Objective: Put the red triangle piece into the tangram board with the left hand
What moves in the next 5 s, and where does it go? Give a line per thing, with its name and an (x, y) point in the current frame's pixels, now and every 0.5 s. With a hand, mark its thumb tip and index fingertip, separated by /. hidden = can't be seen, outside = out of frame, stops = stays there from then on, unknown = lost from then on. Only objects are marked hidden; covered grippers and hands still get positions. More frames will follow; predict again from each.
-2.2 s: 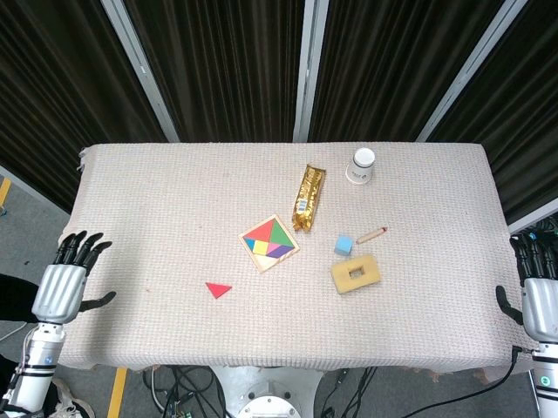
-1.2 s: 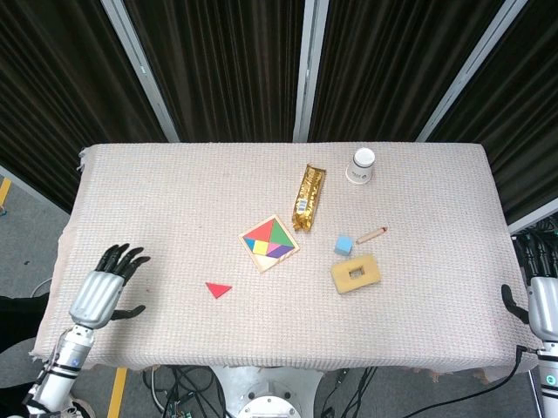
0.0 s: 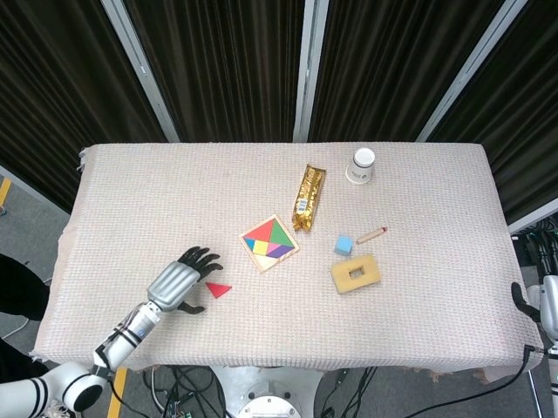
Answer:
red triangle piece: (218, 289) (218, 289) (218, 289) (218, 289) (218, 289) (218, 288) (218, 287) (218, 286) (218, 286) (226, 282) (244, 275)
left robot hand: (204, 309)/(222, 267) (209, 308)/(225, 271) (212, 305)/(226, 273) (214, 303)/(225, 276) (217, 302)/(224, 279) (218, 300)/(225, 280) (217, 298)/(223, 280) (217, 298)/(222, 281) (217, 297)/(223, 281) (224, 293)/(230, 277) (242, 286)/(248, 269)
human hand: outside outside outside outside (32, 205)/(32, 221) (41, 242)/(34, 259) (26, 279)/(21, 297) (9, 270)/(9, 288) (14, 224)/(17, 245) (21, 210)/(21, 231) (18, 245)/(11, 262)

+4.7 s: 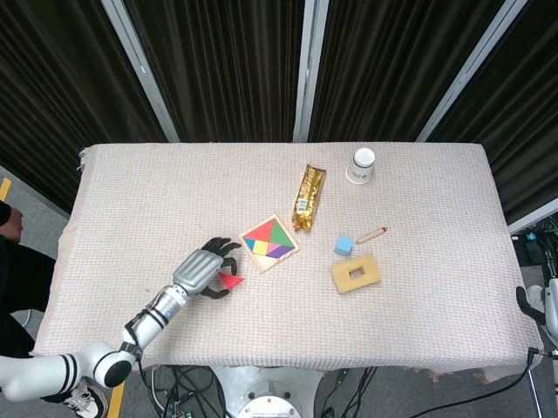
red triangle piece: (230, 280) (253, 272) (260, 264) (261, 259) stops
left robot hand: (228, 291)/(235, 274) (251, 282)/(257, 266) (259, 275)/(264, 258) (261, 269)/(265, 252) (263, 270)/(266, 253) (265, 272)/(268, 254) (263, 270)/(267, 254) (263, 271)/(267, 254) (263, 271)/(267, 254) (263, 270)/(267, 254) (262, 269)/(270, 248)
human hand: (21, 215)/(19, 236) (17, 265)/(6, 280) (17, 229)/(5, 243) (30, 208)/(19, 219) (22, 230)/(13, 242) outside outside (6, 203)/(6, 218) (5, 236)/(5, 247) outside (21, 207)/(13, 218)

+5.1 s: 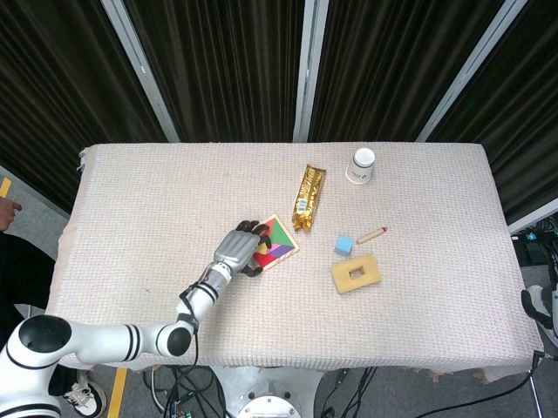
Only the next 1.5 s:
left robot hand: (262, 269)/(270, 246) (256, 262)/(263, 238) (257, 260)/(265, 235) (261, 259)/(269, 234)
human hand: (21, 207)/(13, 218) (17, 229)/(10, 239) outside outside

